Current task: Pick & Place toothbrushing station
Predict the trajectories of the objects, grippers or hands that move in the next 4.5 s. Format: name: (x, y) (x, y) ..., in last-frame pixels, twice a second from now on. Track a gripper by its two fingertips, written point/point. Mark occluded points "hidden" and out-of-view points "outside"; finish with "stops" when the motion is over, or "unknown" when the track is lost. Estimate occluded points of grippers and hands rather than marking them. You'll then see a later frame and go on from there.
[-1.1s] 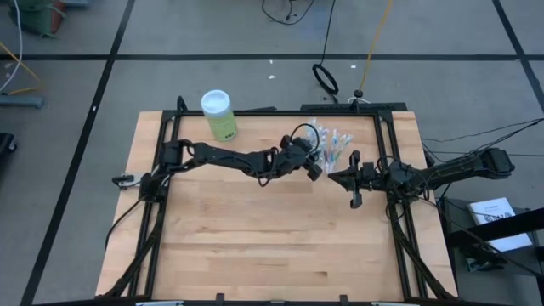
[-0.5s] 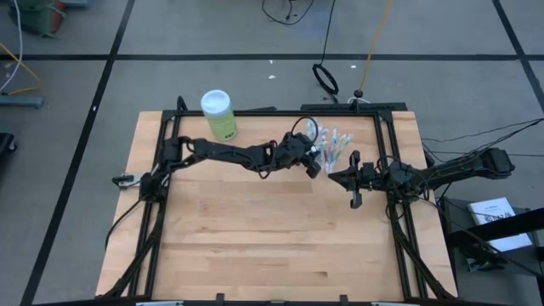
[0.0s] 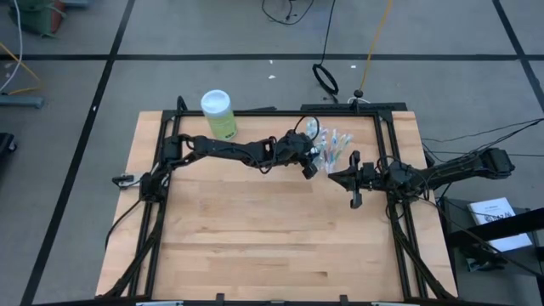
robot's left gripper: (315, 148)/(318, 153) (316, 149)/(319, 158) (317, 146)/(320, 157) (287, 140)/(288, 144) (232, 144)/(232, 144) (202, 166)/(202, 166) (202, 171)/(202, 171) (210, 177)/(210, 177) (211, 184)/(210, 186) (211, 184)/(210, 186)
robot's right gripper: (329, 175)/(329, 175) (329, 175)/(329, 175) (329, 175)/(329, 175) (328, 184)/(328, 184) (333, 185)/(333, 185) (339, 188)/(339, 188) (342, 191)/(342, 191) stops

